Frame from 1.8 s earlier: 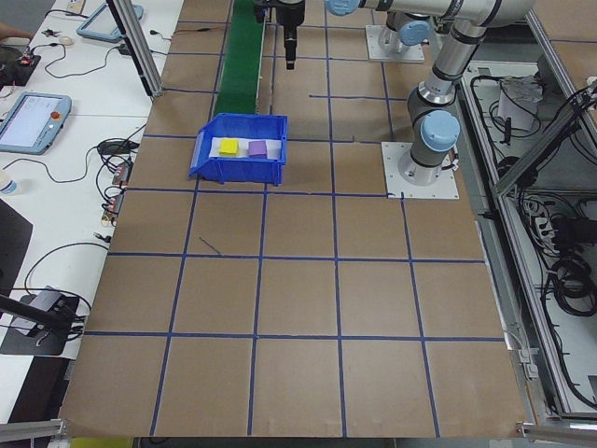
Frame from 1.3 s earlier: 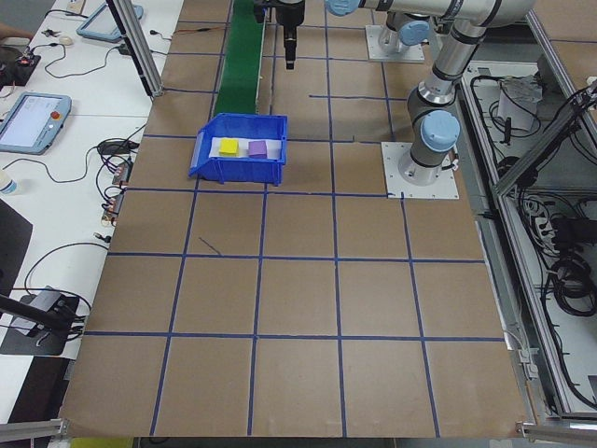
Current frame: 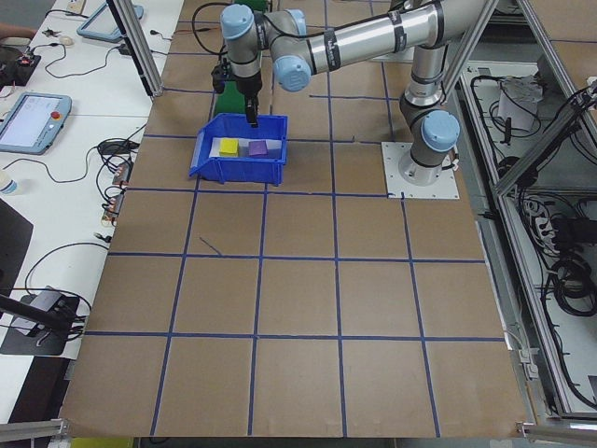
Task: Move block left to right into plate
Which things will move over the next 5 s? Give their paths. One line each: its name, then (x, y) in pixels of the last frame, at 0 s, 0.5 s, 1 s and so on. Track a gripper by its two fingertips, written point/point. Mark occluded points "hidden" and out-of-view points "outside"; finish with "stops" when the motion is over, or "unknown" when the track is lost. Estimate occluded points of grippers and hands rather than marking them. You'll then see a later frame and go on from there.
purple block: (257, 148) (257, 148) (257, 148) (257, 148) (252, 130) (247, 116) (242, 106) (238, 96) (238, 92) (238, 87) (238, 84)
right gripper: (254, 127)/(254, 119) (253, 143)/(253, 132) (252, 159)/(253, 146) (254, 157)/(255, 146) (249, 138)/(250, 129) (244, 122)/(245, 114) (239, 111)/(240, 103) (234, 100)/(235, 92) (229, 109)/(230, 101) (224, 119)/(226, 110) (221, 132)/(223, 122)

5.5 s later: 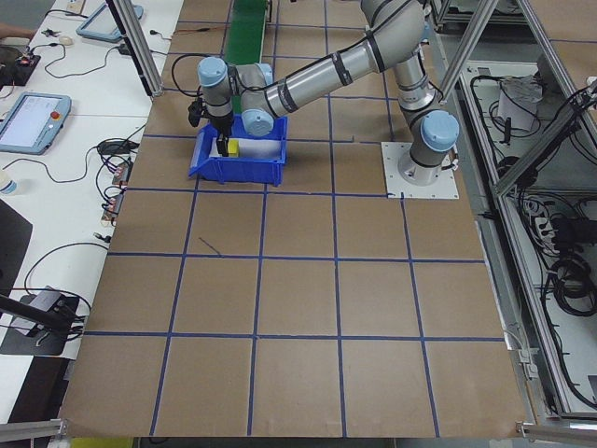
yellow block: (229, 147) (229, 147) (230, 144) (239, 119) (243, 96) (242, 89) (240, 91) (238, 93) (237, 94) (236, 93) (236, 88)
right gripper: (223, 157)/(225, 145) (224, 156)/(226, 146) (225, 151)/(227, 142) (236, 124)/(237, 116) (241, 101)/(242, 93) (239, 94)/(240, 85) (237, 96)/(238, 88) (234, 97)/(236, 89) (231, 99)/(233, 90) (237, 96)/(238, 87) (258, 84)/(258, 76)
left gripper: outside (285, 18)/(285, 12) (278, 30)/(278, 23) outside outside outside outside outside outside outside outside

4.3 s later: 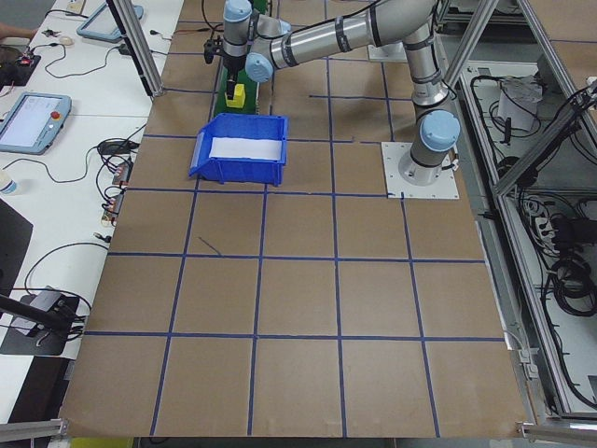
yellow block: (236, 95) (236, 90) (237, 84) (237, 78) (238, 74) (239, 68) (240, 63) (241, 58) (242, 53) (242, 48) (242, 44)
right gripper: (229, 100)/(231, 91) (250, 88)/(252, 80) (272, 76)/(272, 68) (288, 67)/(288, 60) stops

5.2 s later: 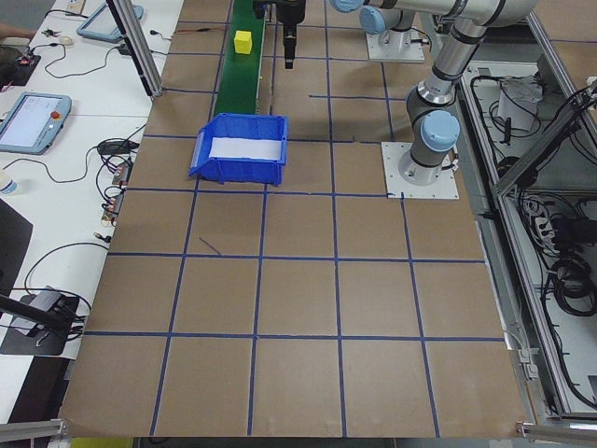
yellow block: (243, 42) (244, 38) (245, 33) (245, 29) (245, 25) (247, 22) (249, 14) (251, 4) hidden hidden hidden
left gripper: outside outside outside outside (240, 16)/(241, 9) (241, 20)/(243, 14) (244, 15)/(246, 10) (248, 5)/(249, 2) outside outside outside

